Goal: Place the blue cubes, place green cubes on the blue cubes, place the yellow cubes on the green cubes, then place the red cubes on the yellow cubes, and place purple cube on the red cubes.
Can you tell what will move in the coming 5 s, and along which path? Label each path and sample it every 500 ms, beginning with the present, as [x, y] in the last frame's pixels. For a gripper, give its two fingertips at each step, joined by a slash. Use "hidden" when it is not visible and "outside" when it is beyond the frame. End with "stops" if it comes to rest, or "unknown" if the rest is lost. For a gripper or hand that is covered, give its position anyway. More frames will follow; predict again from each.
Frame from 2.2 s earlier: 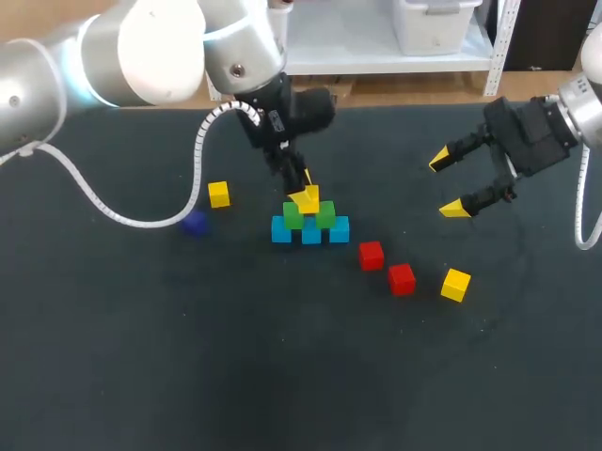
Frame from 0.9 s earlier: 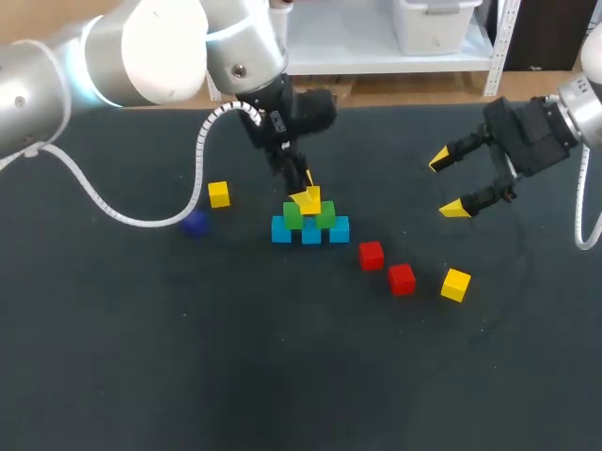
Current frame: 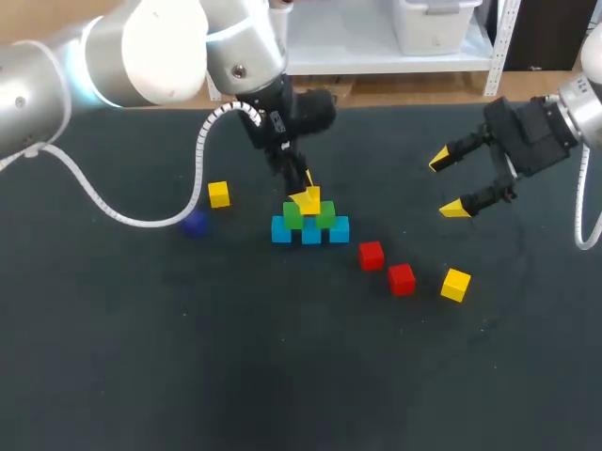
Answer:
yellow cube: [219, 195] [219, 195] [219, 195] [219, 195] [219, 195] [219, 195] [219, 195] [219, 195] [220, 194] [230, 182] [247, 176]
robot's left gripper: [307, 190]/[305, 201] [306, 190]/[305, 201] [307, 181]/[304, 211] [289, 163]/[285, 199] [224, 157]/[219, 193] [219, 166]/[216, 201] [220, 166]/[221, 199] [218, 179]/[221, 203] [213, 186]/[214, 199] [223, 175]/[222, 187] [245, 163]/[245, 176]

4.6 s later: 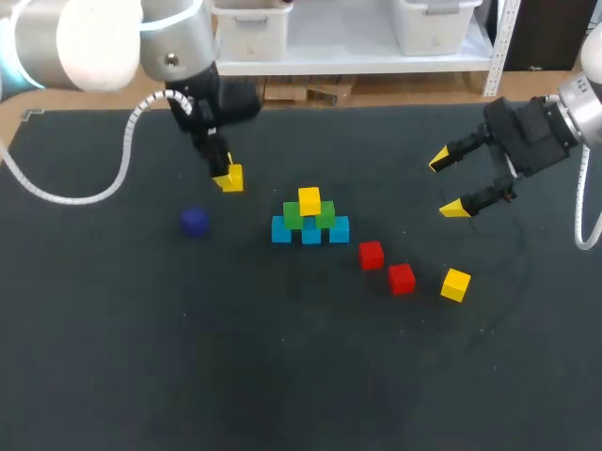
yellow cube: [232, 179] [251, 175] [261, 178] [264, 184] [268, 190] [277, 192] [283, 196] [287, 198] stops
robot's left gripper: [226, 170]/[226, 182] [249, 164]/[249, 177] [243, 169]/[245, 183] [249, 170]/[250, 186] [261, 180]/[262, 195] [269, 184]/[269, 198] [278, 186]/[279, 200] [280, 189]/[281, 202] stops

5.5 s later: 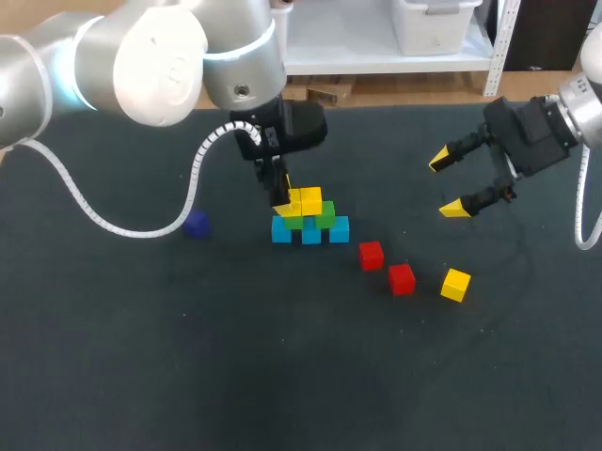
robot's left gripper: [284, 191]/[285, 209] [279, 179]/[281, 212] [257, 159]/[245, 202] [187, 151]/[170, 196] [158, 160]/[148, 207] [154, 161]/[141, 210] stops
robot's right gripper: [443, 211]/[433, 169] [443, 211]/[433, 169] [443, 211]/[433, 169] [443, 211]/[433, 169] [443, 211]/[433, 169] [446, 214]/[437, 173] [478, 253]/[479, 210] [484, 323]/[492, 272] [475, 317]/[485, 268] [463, 309]/[475, 264] [455, 302]/[466, 265]

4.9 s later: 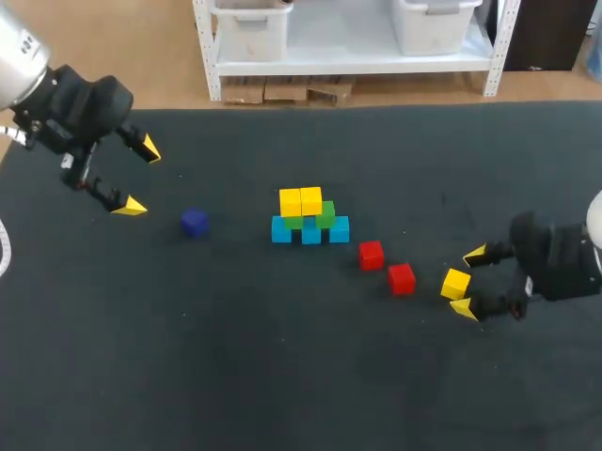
yellow cube: [455, 285] [454, 278] [451, 231] [417, 185] [386, 178] [363, 180] [349, 186] [340, 191] [337, 192] [335, 193] [333, 196]
robot's right gripper: [455, 306]/[468, 263] [455, 287]/[460, 272] [453, 241]/[454, 225] [422, 186]/[421, 171] [383, 183]/[380, 169] [365, 185]/[362, 172] [352, 193]/[348, 180] [343, 197]/[338, 183] [339, 199]/[335, 185] [338, 198]/[334, 185] [335, 201]/[332, 188]

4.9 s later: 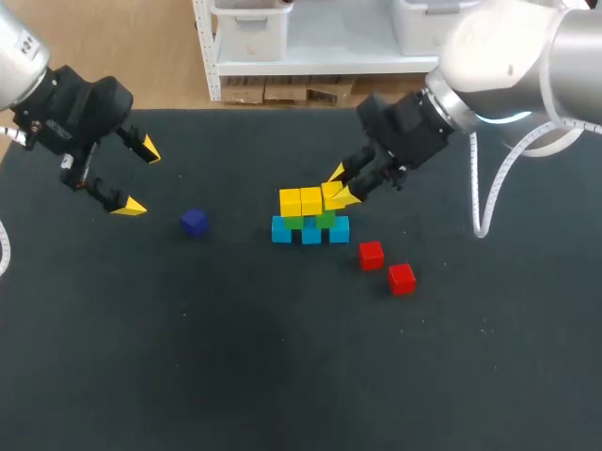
robot's right gripper: [336, 201]/[333, 187] [334, 202]/[331, 189] [335, 203]/[332, 190] [335, 203]/[332, 190] [334, 205]/[331, 192] [334, 205]/[331, 192] [335, 207]/[331, 191] [338, 213]/[330, 179] [363, 202]/[358, 172] [356, 194]/[355, 193] [350, 196]/[350, 196]

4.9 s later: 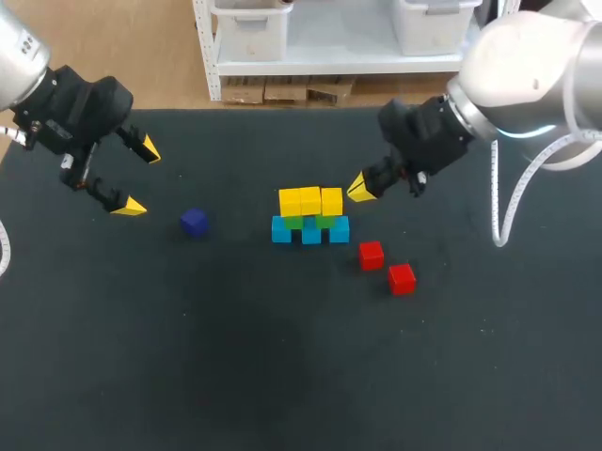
robot's right gripper: [352, 196]/[352, 196] [347, 195]/[347, 195] [346, 195]/[346, 194] [350, 196]/[350, 196] [347, 201]/[347, 201] [347, 201]/[347, 201] [348, 200]/[348, 200] [370, 199]/[368, 193] [407, 242]/[395, 206] [394, 262]/[382, 219] [375, 252]/[366, 225]

